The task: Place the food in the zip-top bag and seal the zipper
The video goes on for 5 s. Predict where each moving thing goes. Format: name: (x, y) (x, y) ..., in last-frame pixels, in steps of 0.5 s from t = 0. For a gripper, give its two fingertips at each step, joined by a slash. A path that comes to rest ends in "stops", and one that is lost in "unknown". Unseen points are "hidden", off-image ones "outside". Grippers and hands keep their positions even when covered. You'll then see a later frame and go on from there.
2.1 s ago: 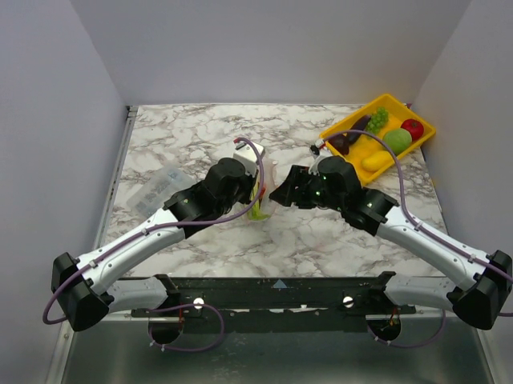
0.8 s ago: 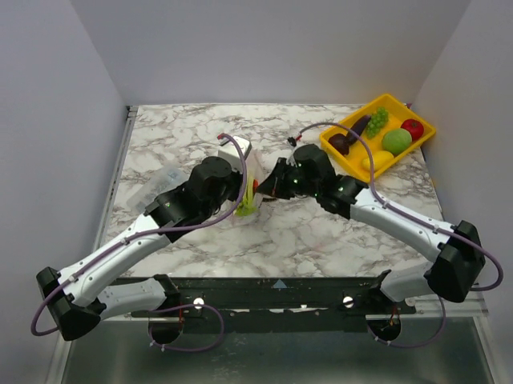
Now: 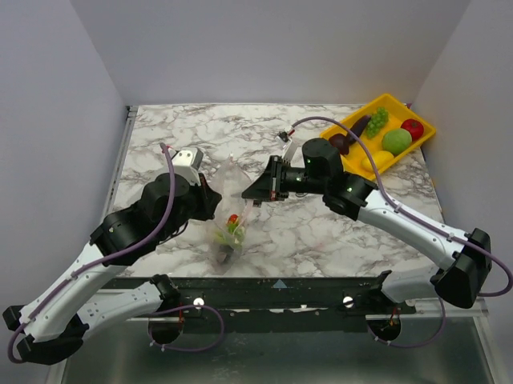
clear zip-top bag: (229, 213) (224, 194) (216, 204) (220, 198) (230, 196) (241, 199) (244, 200) stops
green celery stalks: (229, 235) (226, 222) (213, 230) (217, 222) (223, 212) (229, 217) (230, 221) stops
small red-orange pepper: (233, 219) (238, 207) hidden (227, 215) (233, 211) (240, 212) stops
robot's left gripper: (221, 195)/(221, 195) (205, 184)/(206, 184) (208, 198)/(208, 198) (208, 194)/(208, 194) (217, 174)/(218, 174) (240, 171)/(241, 171) (241, 180)/(241, 180) (242, 182)/(243, 182) (245, 183)/(245, 183) (244, 182)/(244, 182) (241, 181)/(241, 181)
robot's right gripper: (243, 194)/(243, 194) (235, 179)/(235, 179) (222, 202)/(222, 202) (222, 200)/(222, 200) (253, 188)/(263, 188) (287, 169)/(301, 169) (346, 151)/(359, 157) (364, 147)/(379, 162) (365, 148)/(379, 162) (365, 157)/(375, 167) (369, 148)/(378, 155)

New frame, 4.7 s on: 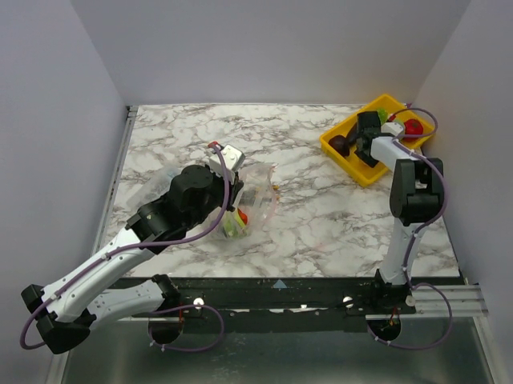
yellow mango: hidden hidden (283, 188) (255, 207) (251, 199) (246, 201) (239, 200) (241, 194) stops
robot's right gripper: (367, 158)/(373, 163) (350, 148)/(361, 154) (289, 195)/(300, 194) (254, 217)/(265, 215) (249, 212)/(261, 213) (244, 208)/(259, 209) (242, 206)/(261, 208) (280, 183)/(300, 186) (331, 182)/(354, 190) (347, 161)/(368, 174) (340, 136)/(356, 151)

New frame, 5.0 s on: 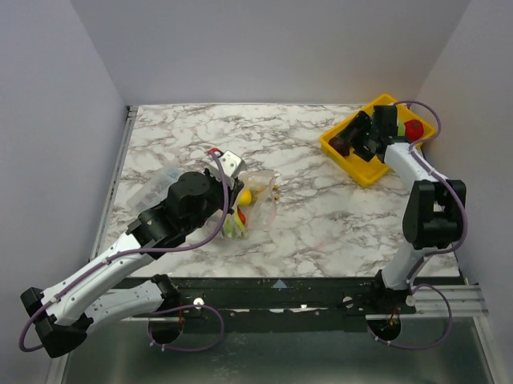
clear zip-top bag: (247, 204) (249, 205) (251, 205) (250, 205) (248, 203) (243, 199) (238, 199) (234, 199) stops
green celery stalks: (233, 224) (234, 225) (235, 226) (235, 226) (233, 224) (231, 219) (228, 217) (225, 217) (224, 218) stops
yellow mango: (244, 196) (245, 196) (246, 197) (245, 196) (243, 195) (240, 192) (236, 190) (233, 190) (233, 190) hidden hidden
dark red round fruit: (339, 145) (339, 144) (340, 144) (344, 145) (351, 149) (336, 169) (291, 187) (262, 194) (241, 198) (232, 195) (228, 194)
robot's left gripper: (243, 183)/(244, 183) (246, 185)/(246, 185) (247, 185)/(247, 185) (247, 185)/(247, 185) (242, 182)/(242, 182) (234, 177)/(235, 177) (225, 175)/(225, 175) (215, 171)/(215, 171) (217, 171)/(217, 171) (223, 174)/(223, 174) (225, 175)/(225, 175)
robot's right gripper: (339, 136)/(355, 151) (336, 141)/(351, 154) (334, 143)/(347, 153) (339, 141)/(351, 150) (347, 145)/(359, 153) (336, 171)/(351, 176) (283, 194)/(298, 193) (265, 198)/(278, 195) (237, 203)/(250, 197) (230, 202)/(248, 198) (225, 203)/(250, 199)

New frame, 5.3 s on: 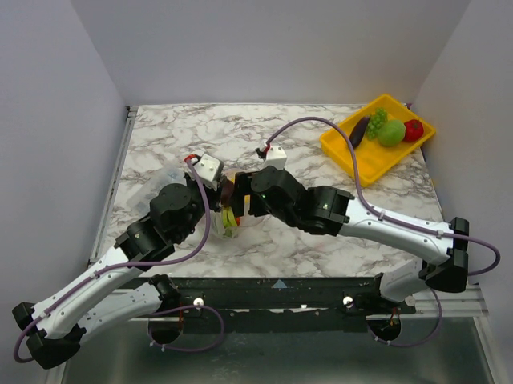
purple eggplant: (358, 132) (358, 132) (358, 132) (358, 132) (358, 132) hidden (358, 132) (358, 132) (354, 132) (355, 136) (347, 144)
robot's right gripper: (230, 199)/(256, 195) (251, 187)/(278, 182) (261, 202)/(269, 200) (264, 204)/(264, 204) (262, 201)/(270, 200) (334, 151)/(344, 154) (357, 130)/(376, 142) (347, 122)/(365, 132) (349, 137)/(358, 141) (355, 144)/(365, 148) (340, 152)/(348, 156)

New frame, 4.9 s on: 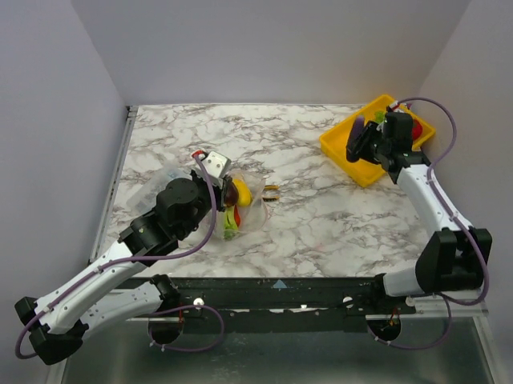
purple eggplant: (355, 138) (313, 169) (269, 228) (253, 217) (238, 215) (230, 216) stops
robot's right gripper: (349, 147)/(358, 151) (320, 184)/(323, 184) (288, 237)/(288, 235) (264, 218)/(269, 220) (244, 211)/(252, 214) (237, 206)/(252, 211) (272, 175)/(292, 173) (349, 158)/(376, 162) (373, 139)/(395, 149) (372, 111)/(391, 122) (367, 116)/(384, 124)

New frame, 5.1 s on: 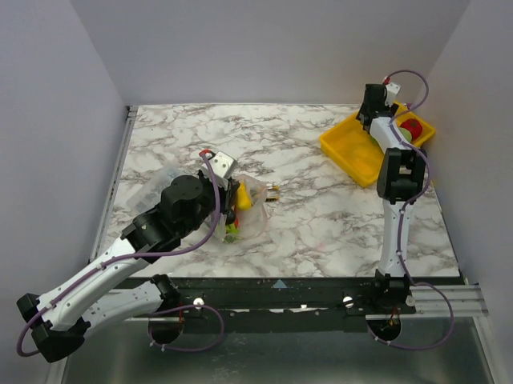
green grape bunch: hidden hidden (363, 138) (347, 162) (324, 195) (310, 204) (265, 212) (250, 215) (246, 215) stops
robot's right gripper: (368, 118)/(383, 125) (376, 128)/(377, 129) (369, 136)/(369, 136) (351, 162)/(351, 162) (334, 200)/(334, 200) (326, 202)/(326, 202) (267, 214)/(267, 214) (256, 195)/(256, 195) (239, 195)/(253, 197) (253, 192)/(264, 193) (291, 181)/(305, 182)

